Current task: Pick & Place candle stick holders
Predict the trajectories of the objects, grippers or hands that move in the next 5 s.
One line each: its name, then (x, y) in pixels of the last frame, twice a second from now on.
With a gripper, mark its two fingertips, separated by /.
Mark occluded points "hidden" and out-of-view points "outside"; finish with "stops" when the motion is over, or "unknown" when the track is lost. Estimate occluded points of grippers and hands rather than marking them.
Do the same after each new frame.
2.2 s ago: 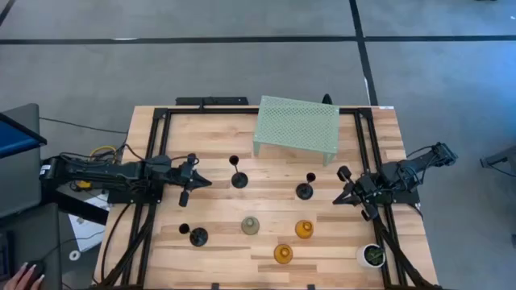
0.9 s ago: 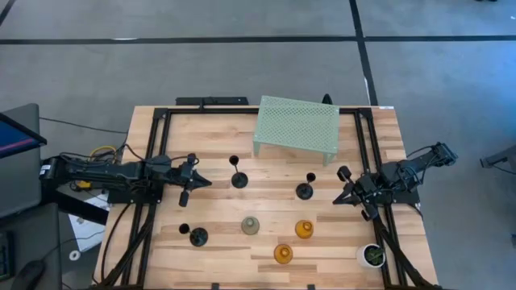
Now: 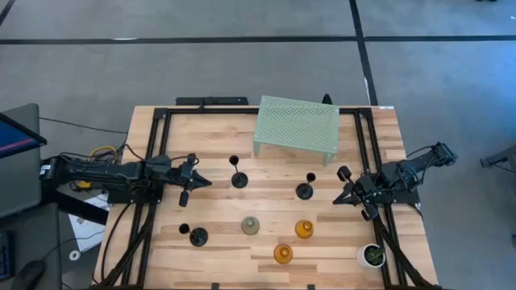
robot's left gripper: (212, 184)/(212, 184) (212, 184)/(212, 184) (212, 184)/(212, 184) (212, 184)/(212, 184) (212, 184)/(212, 184) (212, 184)/(212, 184) (212, 184)/(212, 184) (213, 182)/(213, 182) (214, 176)/(214, 176) stops
robot's right gripper: (333, 202)/(333, 202) (333, 202)/(333, 202) (333, 202)/(333, 202) (333, 202)/(333, 202) (333, 202)/(333, 202) (333, 201)/(333, 201) (332, 200)/(332, 200) (332, 200)/(332, 200) (329, 191)/(329, 191) (330, 191)/(330, 191) (331, 185)/(331, 185)

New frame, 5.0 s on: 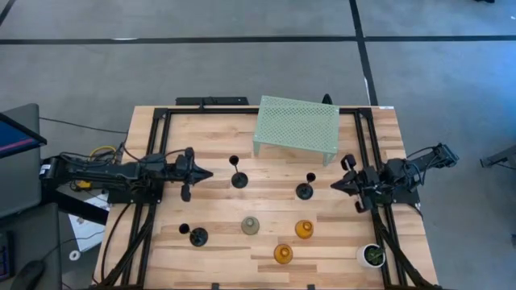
black candlestick holder: (238, 172) (238, 172) (238, 172) (238, 172) (238, 172) (238, 172) (238, 172) (238, 172) (238, 172) (240, 166) (245, 159)
robot's left gripper: (214, 174)/(214, 174) (218, 175)/(218, 175) (220, 174)/(220, 177) (223, 171)/(223, 179) (229, 171)/(230, 181) (237, 170)/(239, 179) (242, 170)/(243, 178) (242, 172)/(242, 176) (242, 174)/(242, 174) (242, 170)/(242, 171) (249, 158)/(249, 159)
robot's right gripper: (331, 185)/(331, 185) (330, 178)/(330, 178) (330, 178)/(330, 178) (330, 178)/(330, 178) (330, 178)/(330, 178) (330, 178)/(330, 178) (330, 177)/(330, 177) (330, 177)/(330, 177) (330, 178)/(330, 178) (331, 177)/(331, 177) (334, 163)/(334, 163)

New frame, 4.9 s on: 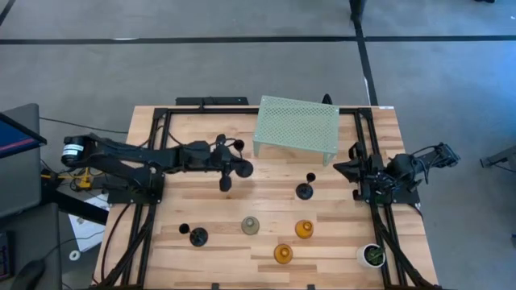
black candlestick holder: (243, 160) (252, 155) (254, 155) (254, 155) (254, 156) (257, 158) (258, 158) (258, 156) (261, 153) (277, 137) (304, 115)
robot's left gripper: (247, 162)/(247, 162) (257, 156)/(257, 157) (258, 156)/(258, 157) (258, 156)/(258, 157) (258, 156)/(258, 157) (261, 159)/(261, 160) (263, 161)/(263, 161) (263, 156)/(263, 159) (262, 154)/(263, 162) (248, 140)/(251, 148) (233, 141)/(235, 149)
robot's right gripper: (334, 165)/(334, 165) (319, 157)/(319, 157) (284, 155)/(284, 155) (257, 154)/(260, 145) (250, 156)/(253, 145) (250, 156)/(251, 150) (250, 155)/(251, 151) (251, 152)/(251, 151) (252, 149)/(252, 149) (270, 130)/(270, 130) (304, 106)/(304, 106)

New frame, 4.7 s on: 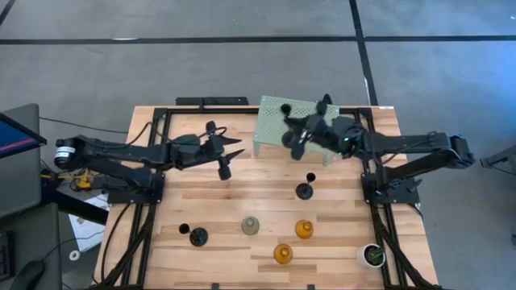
black candlestick holder: (289, 126) (314, 108) (319, 104) (323, 99) (327, 96) stops
robot's left gripper: (241, 140)/(244, 149) (231, 142)/(233, 151) (231, 143)/(233, 152) (231, 143)/(233, 152) (231, 143)/(233, 152) (231, 143)/(233, 152) (231, 143)/(233, 151) (231, 145)/(233, 153) (213, 152)/(214, 157) (201, 185)/(201, 185) (204, 193)/(204, 193)
robot's right gripper: (285, 119)/(285, 119) (313, 97)/(313, 97) (325, 84)/(325, 84) (326, 82)/(326, 82) (323, 88)/(326, 87) (324, 93)/(333, 89) (327, 118)/(335, 111) (326, 156)/(327, 148) (316, 172)/(317, 166) (303, 174)/(304, 168) (302, 174)/(303, 168)

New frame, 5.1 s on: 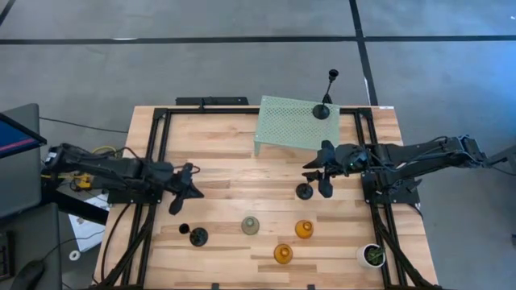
black candlestick holder: (194, 234) (194, 234) (194, 234) (194, 234) (194, 234) (194, 234) (194, 234) (194, 234) (195, 234) (198, 231) (204, 221)
robot's left gripper: (203, 197)/(203, 197) (195, 215)/(195, 215) (189, 226)/(189, 226) (184, 232)/(184, 232) (191, 226)/(190, 226) (196, 218)/(194, 221) (196, 223)/(190, 230) (200, 226)/(194, 235) (203, 230)/(197, 238) (202, 232)/(199, 237) (204, 230)/(204, 231)

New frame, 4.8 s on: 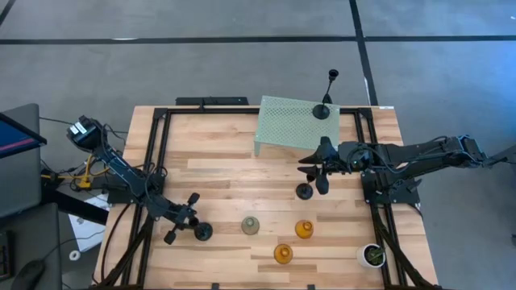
black candlestick holder: (200, 228) (211, 210) (222, 192) (243, 165) (250, 123) (282, 101) (287, 97) (292, 96) (294, 107) (286, 135) (280, 137)
robot's left gripper: (204, 231)/(203, 232) (207, 226)/(207, 226) (228, 192)/(228, 192) (248, 164)/(248, 165) (261, 122)/(261, 122) (284, 104)/(285, 105) (293, 100)/(293, 101) (295, 99)/(295, 100) (300, 111)/(300, 112) (287, 140)/(287, 141) (281, 141)/(281, 142)
robot's right gripper: (297, 168)/(299, 162) (297, 168)/(299, 162) (298, 169)/(299, 163) (304, 175)/(304, 169) (311, 189)/(310, 183) (313, 193)/(312, 186) (315, 197)/(314, 191) (315, 196)/(314, 190) (312, 189)/(312, 182) (310, 173)/(311, 167) (304, 159)/(307, 154)

